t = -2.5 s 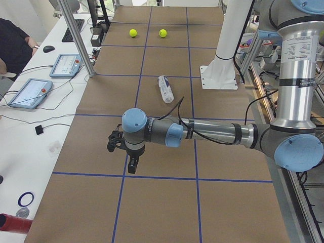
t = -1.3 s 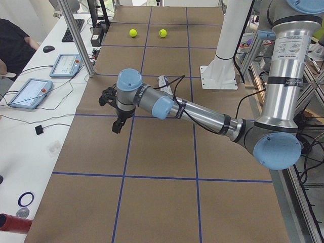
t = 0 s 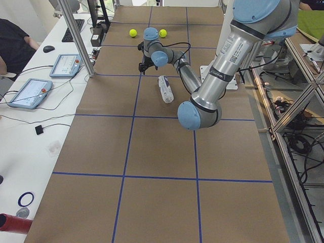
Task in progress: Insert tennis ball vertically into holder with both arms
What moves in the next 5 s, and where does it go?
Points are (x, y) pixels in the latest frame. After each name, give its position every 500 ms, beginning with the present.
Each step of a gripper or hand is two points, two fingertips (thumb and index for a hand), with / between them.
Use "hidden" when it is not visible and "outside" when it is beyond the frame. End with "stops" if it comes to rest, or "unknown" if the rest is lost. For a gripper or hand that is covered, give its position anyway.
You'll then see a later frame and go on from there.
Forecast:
clear tennis ball can: (166, 89) (166, 89) (166, 89) (166, 89) (166, 89) (166, 89) (166, 89) (166, 89) (166, 89) (163, 83) (156, 73)
robot's left gripper: (144, 74)/(156, 70) (152, 73)/(164, 71) (153, 74)/(164, 72) (155, 75)/(165, 73) (157, 77)/(168, 75) (158, 78)/(168, 76) (158, 80)/(168, 78) (158, 81)/(168, 79) (158, 81)/(168, 79) (159, 80)/(167, 78) (151, 66)/(160, 65)

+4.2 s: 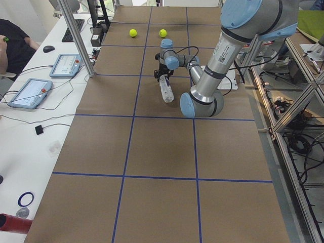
clear tennis ball can: (166, 89) (160, 78) (153, 68) (148, 63) (143, 57) (140, 54) (142, 58) (144, 60) (145, 61) (146, 63) (148, 64)
human hand on the left: (6, 39)/(4, 36) (6, 39)/(3, 36) (5, 38)/(3, 35) (5, 40)/(3, 37) (6, 41)/(3, 38) (6, 42)/(4, 38) (8, 42)/(5, 38) (8, 41)/(5, 38) (8, 41)/(5, 38) (13, 48)/(13, 47) (21, 57)/(23, 58)
human hand on the right: outside outside outside outside outside outside outside outside (35, 52)/(37, 54) (32, 53)/(33, 56) (28, 55)/(27, 59)
robot's left gripper: (159, 81)/(168, 79) (156, 74)/(164, 73) (144, 57)/(153, 55) (134, 39)/(142, 35) (129, 34)/(136, 28) (133, 43)/(139, 37) (137, 49)/(142, 43) (142, 50)/(147, 44) (140, 52)/(145, 46) (141, 55)/(145, 49) (143, 56)/(147, 49)

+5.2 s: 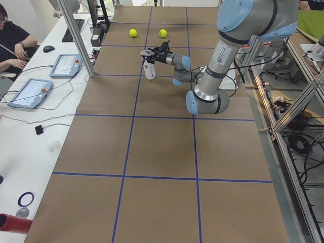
human hand on the left: (24, 61)/(27, 64) (20, 51)/(22, 54) (16, 43)/(18, 47) stops
robot's left gripper: (143, 56)/(148, 50) (143, 56)/(148, 50) (143, 56)/(149, 49) (143, 49)/(149, 41) (146, 46)/(153, 39) (152, 52)/(161, 46) (159, 66)/(167, 59) (159, 76)/(165, 68) stops
robot's right gripper: (156, 7)/(156, 3) (156, 7)/(156, 4) (156, 7)/(157, 4) (156, 7)/(157, 4) (155, 7)/(155, 3) (153, 6)/(153, 3) (153, 9)/(154, 5) (153, 11)/(154, 7) (155, 21)/(156, 17) (160, 31)/(161, 27) (163, 34)/(163, 30)

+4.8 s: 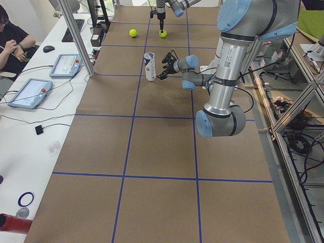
yellow tennis ball: (163, 33) (163, 33) (161, 32) (157, 30) (153, 28) (149, 26) (148, 27) (147, 27) (147, 28) (147, 29) (148, 30)
robot's left gripper: (158, 77)/(163, 68) (158, 77)/(163, 69) (158, 77)/(163, 69) (158, 78)/(163, 70) (155, 79)/(160, 71) (153, 76)/(159, 68) (152, 74)/(158, 67) (150, 74)/(156, 67) (148, 73)/(154, 67) stops
robot's right gripper: (162, 33)/(162, 29) (163, 35)/(163, 31) (163, 36)/(163, 33) (159, 33)/(159, 31) (154, 31)/(154, 29) (150, 29)/(150, 27) (149, 29)/(149, 27) (148, 29)/(148, 28) (147, 30)/(148, 29) (148, 31)/(148, 29) (148, 32)/(149, 31)

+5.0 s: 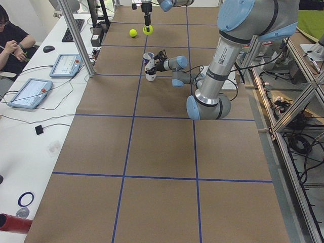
yellow tennis ball: (148, 30) (147, 36) (146, 41) (145, 46) (146, 47) (147, 57) (147, 66) (148, 74) stops
robot's left gripper: (146, 72)/(151, 66) (146, 72)/(151, 67) (146, 70)/(150, 66) (146, 68)/(150, 64) (145, 68)/(150, 64) stops
robot's right gripper: (148, 32)/(149, 31) (146, 36)/(147, 35) (144, 43)/(145, 41) (146, 49)/(147, 47) (146, 50)/(147, 47) (146, 49)/(148, 46) (145, 46)/(148, 43) (140, 41)/(143, 38) (138, 39)/(141, 36) (132, 29)/(133, 26) (131, 23)/(129, 19)

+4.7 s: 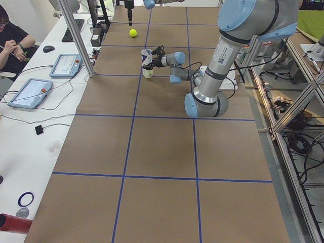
yellow tennis ball: (133, 33) (133, 33) (133, 33) (133, 33) (133, 33) (132, 33) (128, 33) (124, 32) (131, 33) (136, 38) (141, 44)
robot's right gripper: (131, 26)/(130, 22) (132, 24)/(130, 19) (135, 28)/(132, 24) (137, 32)/(133, 27) (137, 35)/(133, 30) (135, 36)/(132, 31) (129, 35)/(127, 31) (124, 35)/(124, 32) (129, 35)/(131, 33) (138, 40)/(140, 39) (142, 47)/(144, 45)

